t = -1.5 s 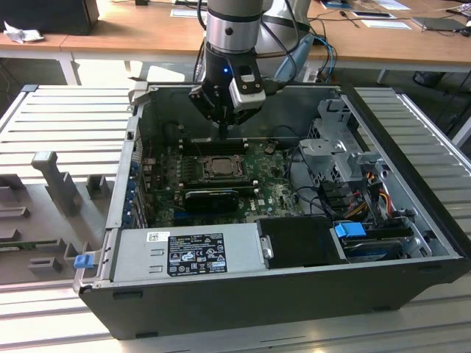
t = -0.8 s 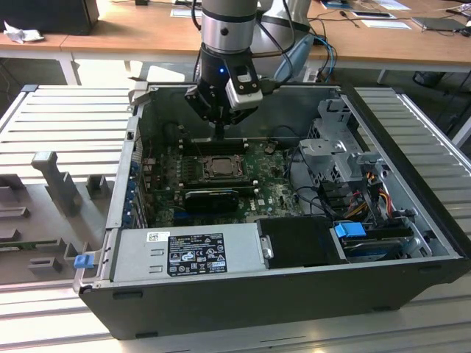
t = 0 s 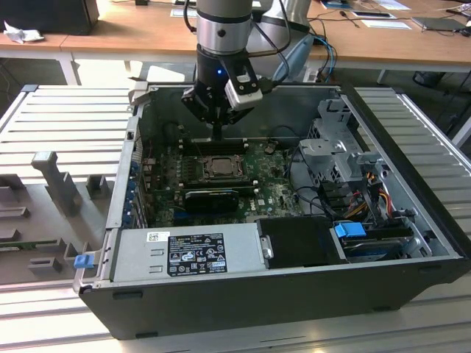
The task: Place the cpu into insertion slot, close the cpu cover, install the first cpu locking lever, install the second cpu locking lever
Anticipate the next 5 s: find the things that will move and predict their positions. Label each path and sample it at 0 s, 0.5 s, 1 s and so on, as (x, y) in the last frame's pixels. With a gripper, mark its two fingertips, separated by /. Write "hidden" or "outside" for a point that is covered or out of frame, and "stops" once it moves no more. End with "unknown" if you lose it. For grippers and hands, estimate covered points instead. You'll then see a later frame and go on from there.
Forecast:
gripper: (219, 139)/(218, 139) (212, 139)/(212, 139) (210, 142)/(209, 142) (205, 142)/(205, 142) (201, 143)/(201, 143) (196, 143)/(196, 143) (189, 144)/(188, 144) (185, 145)/(185, 145) (185, 144)/(185, 144) (186, 139)/(186, 139) (191, 139)/(190, 139)

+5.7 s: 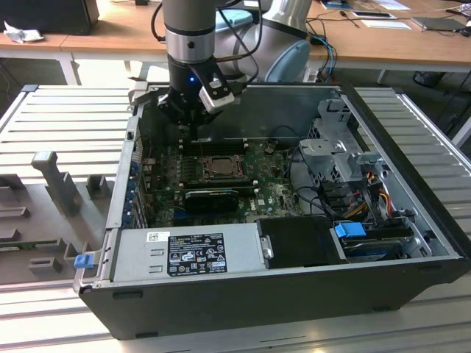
metal cpu locking lever: (200, 145) (201, 145) (203, 144) (209, 146) (218, 149) stops
gripper: (193, 139)/(193, 139) (196, 139)/(196, 139) (199, 139)/(199, 139) (200, 139)/(200, 139) (202, 139)/(202, 139) (204, 139)/(204, 139) (205, 139)/(205, 139) (206, 139)/(206, 139) (208, 139)/(208, 139) stops

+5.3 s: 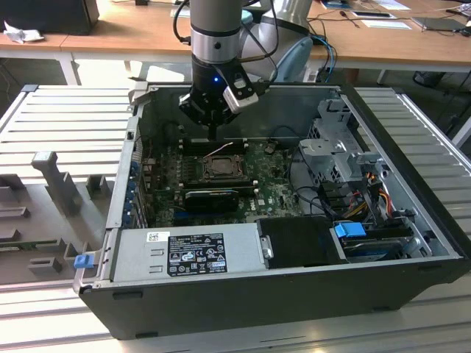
gripper: (212, 139)/(212, 139) (213, 139)/(213, 139) (216, 138)/(216, 138) (216, 136)/(216, 136) (216, 140)/(215, 140) (216, 141)/(215, 141) (216, 142)/(216, 142) (219, 143)/(218, 143) (220, 146)/(220, 146) stops

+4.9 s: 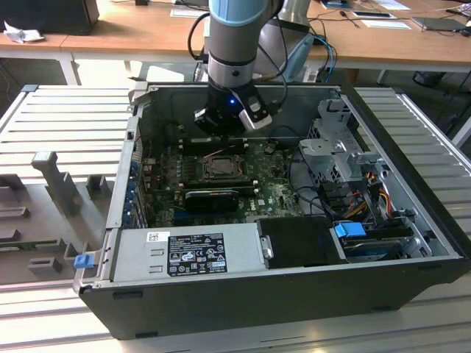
gripper: (223, 147)/(223, 147) (225, 148)/(224, 148) (226, 149)/(225, 149) (227, 150)/(227, 150) (228, 152)/(227, 152) stops

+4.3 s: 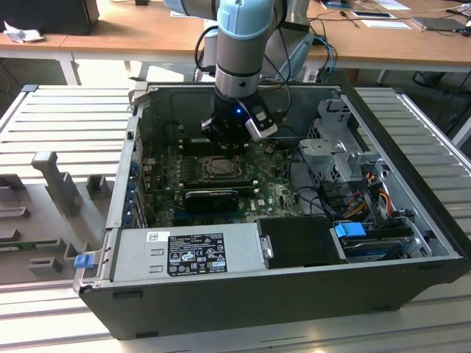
gripper: (229, 156)/(228, 156) (229, 155)/(228, 155) (229, 152)/(228, 152) (229, 148)/(229, 148) (229, 149)/(229, 149) (229, 150)/(229, 150) (229, 150)/(229, 150) (229, 151)/(229, 151) (229, 151)/(229, 151) (229, 151)/(229, 151) (230, 145)/(230, 145)

